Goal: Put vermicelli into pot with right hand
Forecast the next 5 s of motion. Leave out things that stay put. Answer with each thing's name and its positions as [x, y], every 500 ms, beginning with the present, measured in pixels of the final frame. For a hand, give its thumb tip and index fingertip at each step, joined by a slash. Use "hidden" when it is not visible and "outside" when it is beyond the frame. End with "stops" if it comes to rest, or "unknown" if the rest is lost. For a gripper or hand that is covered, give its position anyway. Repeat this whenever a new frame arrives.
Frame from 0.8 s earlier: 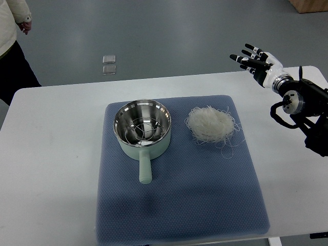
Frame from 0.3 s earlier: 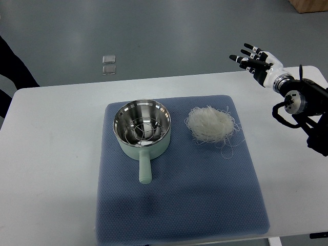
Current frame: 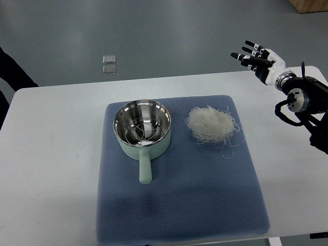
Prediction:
white vermicelli bundle: [211, 125] [211, 125] [211, 125] [211, 125] [211, 125] [211, 125] [207, 82] [172, 97] [150, 112] [150, 121] [150, 121]
right robot hand: [241, 64]/[231, 54] [233, 58]/[226, 54] [219, 63]/[226, 55] [212, 105]/[206, 80] [216, 132]/[195, 106] [211, 138]/[197, 113] [204, 86]/[200, 63] [169, 100]/[162, 75] [153, 108]/[140, 81] [181, 84]/[174, 63] [213, 49]/[225, 39]

